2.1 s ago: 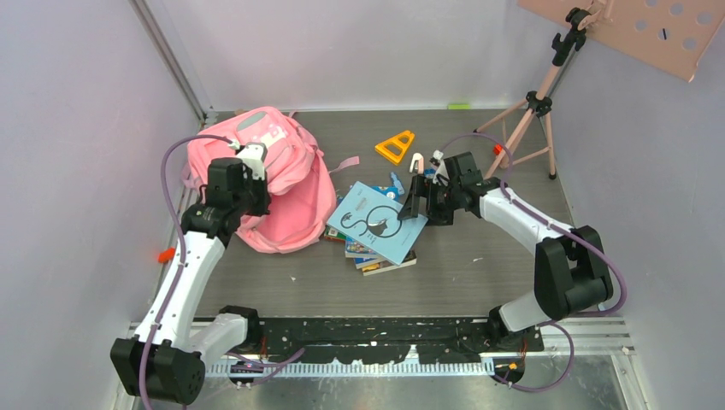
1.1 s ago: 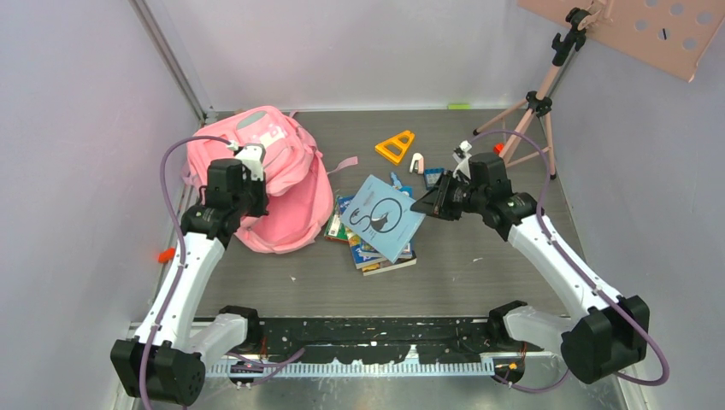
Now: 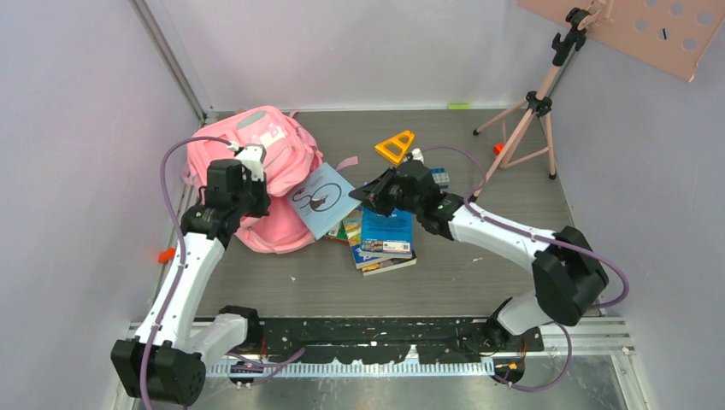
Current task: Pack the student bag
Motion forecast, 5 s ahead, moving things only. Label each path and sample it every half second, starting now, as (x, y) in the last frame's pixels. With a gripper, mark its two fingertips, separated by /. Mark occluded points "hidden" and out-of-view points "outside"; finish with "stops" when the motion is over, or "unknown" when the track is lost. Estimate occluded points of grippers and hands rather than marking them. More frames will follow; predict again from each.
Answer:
thin pale blue book with black drawing: (323, 200) (308, 192) (293, 181) (283, 172) hidden hidden hidden hidden hidden hidden hidden
robot's right gripper: (352, 196)/(353, 198) (332, 184)/(333, 186) (317, 174)/(318, 176) (306, 167)/(308, 169) (300, 163)/(303, 166) (303, 169)/(318, 177) (317, 172)/(339, 178) (389, 157)/(418, 164) (414, 190)/(435, 203) (403, 196)/(418, 211) (398, 202)/(410, 218)

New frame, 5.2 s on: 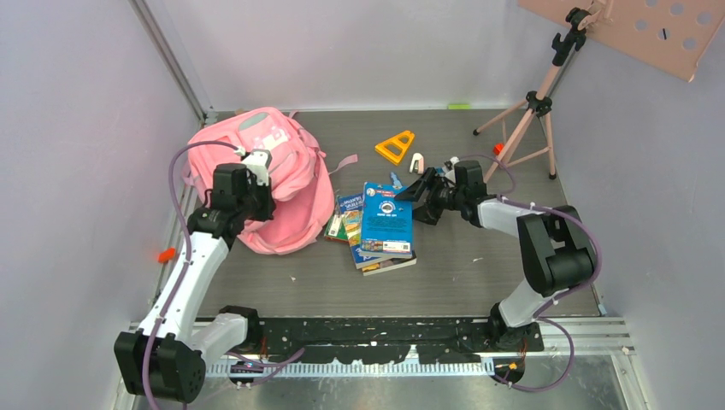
bright blue paperback: (386, 220) (383, 217) (394, 208) (379, 202) (327, 220) (300, 215) (299, 213) (297, 210) (296, 208) (296, 206) (294, 200)
robot's right gripper: (396, 198)/(407, 214) (397, 198)/(400, 203) (409, 187)/(413, 191) (396, 177)/(402, 180) (339, 194)/(344, 197) (311, 188)/(316, 192) (316, 190)/(321, 194) (302, 178)/(307, 181) (304, 183)/(309, 185) (298, 180)/(303, 182) (293, 169)/(297, 171)

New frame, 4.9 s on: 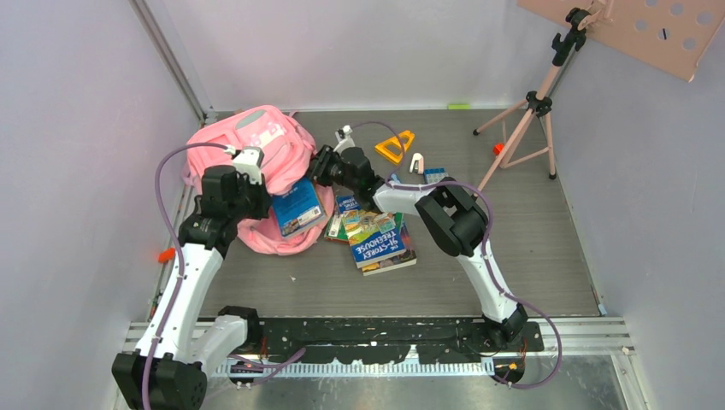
bright blue paperback: (296, 204) (291, 193) (290, 186) (290, 186) (289, 185) (286, 184) (283, 183) (281, 181) (276, 177) hidden hidden
robot's right gripper: (293, 170)/(297, 172) (289, 158)/(294, 160) (293, 167)/(309, 171) (306, 165)/(326, 170) (311, 187)/(325, 194) (293, 210)/(309, 213) (297, 211)/(317, 214) (292, 209)/(316, 214) (286, 191)/(306, 196) (270, 177)/(285, 181) (284, 197)/(306, 197)

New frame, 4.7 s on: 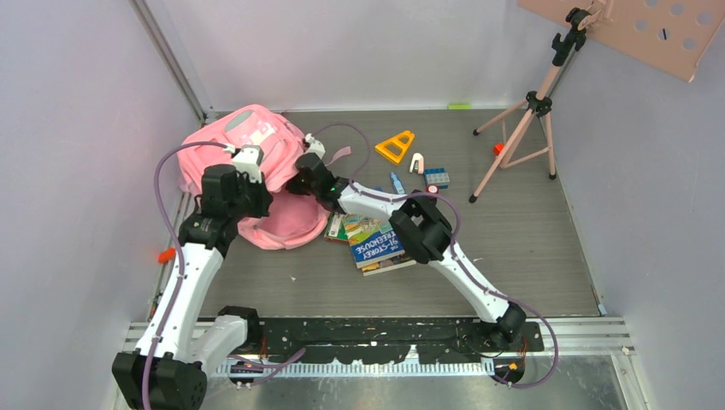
dark blue Storey Treehouse book: (372, 228) (372, 228) (372, 228) (372, 228) (372, 228) (372, 228) (374, 225) (381, 218) (389, 211) (343, 204) (309, 206)
robot's right gripper: (270, 180)/(289, 184) (297, 202)/(320, 199) (391, 198)/(417, 204) (396, 232)/(417, 242) (387, 231)/(405, 242) (385, 234)/(402, 246) (381, 242)/(394, 251) (385, 243)/(390, 247) (402, 232)/(409, 235) (359, 214)/(366, 215) (322, 219)/(328, 222)

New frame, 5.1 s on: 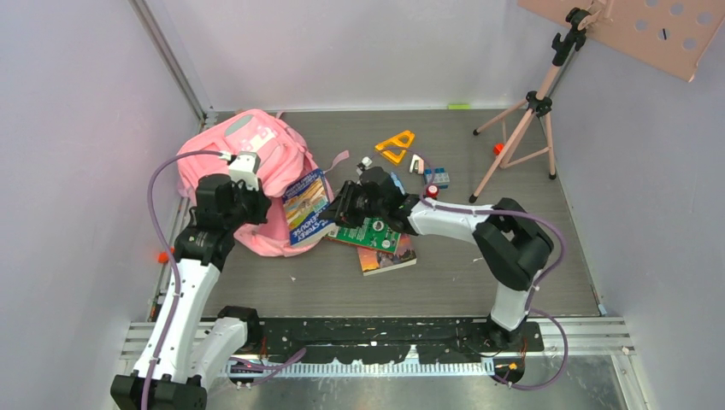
dark blue Storey Treehouse book: (307, 207) (287, 201) (281, 199) (283, 199) (281, 186) (280, 185) hidden hidden hidden hidden hidden
robot's right gripper: (320, 218)/(325, 222) (296, 200)/(300, 205) (287, 200)/(292, 204) (294, 203)/(299, 207) (290, 185)/(293, 189) (291, 189)/(295, 193) (275, 179)/(280, 183) (268, 176)/(272, 179) (271, 188)/(288, 195) (298, 197)/(319, 198) (359, 198)/(382, 197)

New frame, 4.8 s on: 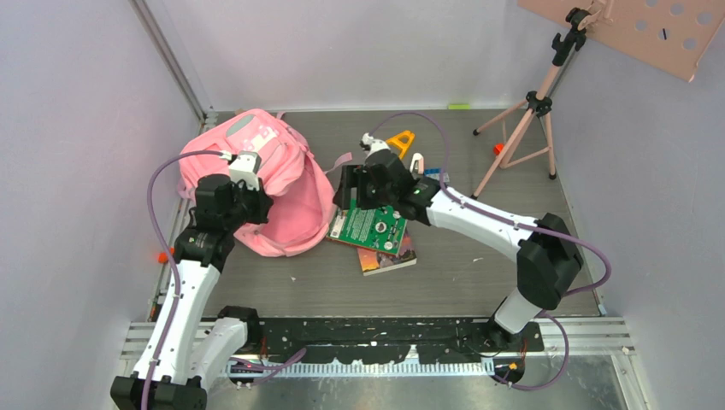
Jane Eyre book with sunset cover: (383, 236) (383, 236) (383, 236) (383, 236) (383, 235) (390, 231) (395, 230) (397, 232) stops
robot's right gripper: (336, 199)/(360, 198) (396, 200)/(418, 204) (394, 216)/(414, 220) (389, 215)/(406, 218) (395, 211)/(400, 212) (407, 205)/(412, 206) (400, 211)/(407, 211) (393, 223)/(416, 219) (367, 228)/(388, 223) (348, 210)/(364, 205) (346, 223)/(359, 220)

